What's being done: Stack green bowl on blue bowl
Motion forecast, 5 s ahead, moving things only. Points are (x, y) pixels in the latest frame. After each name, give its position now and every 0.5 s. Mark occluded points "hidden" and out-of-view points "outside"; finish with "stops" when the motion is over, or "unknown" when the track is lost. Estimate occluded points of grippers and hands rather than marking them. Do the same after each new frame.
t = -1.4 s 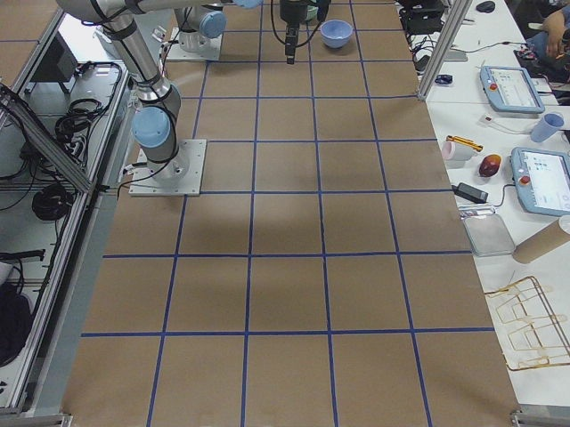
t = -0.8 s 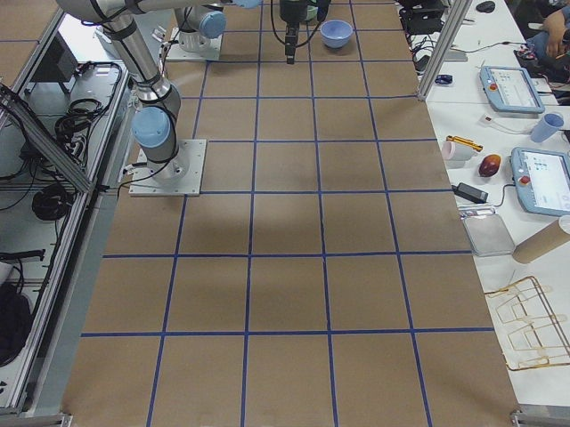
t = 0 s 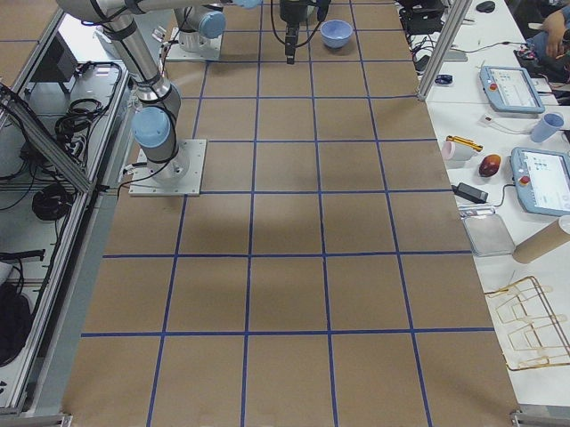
green bowl: (303, 5) (302, 4) hidden hidden hidden hidden hidden (338, 17) (338, 19) (337, 22) (337, 24)

